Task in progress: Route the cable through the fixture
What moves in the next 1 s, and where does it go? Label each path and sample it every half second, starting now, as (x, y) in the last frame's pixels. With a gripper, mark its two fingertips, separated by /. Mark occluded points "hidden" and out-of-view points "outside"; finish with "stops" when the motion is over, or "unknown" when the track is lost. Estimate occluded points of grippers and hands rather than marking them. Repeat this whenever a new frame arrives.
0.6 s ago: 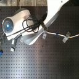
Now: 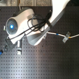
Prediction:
robot's right gripper: (24, 33)/(25, 32) (22, 31)/(22, 30) (20, 31)/(21, 31)

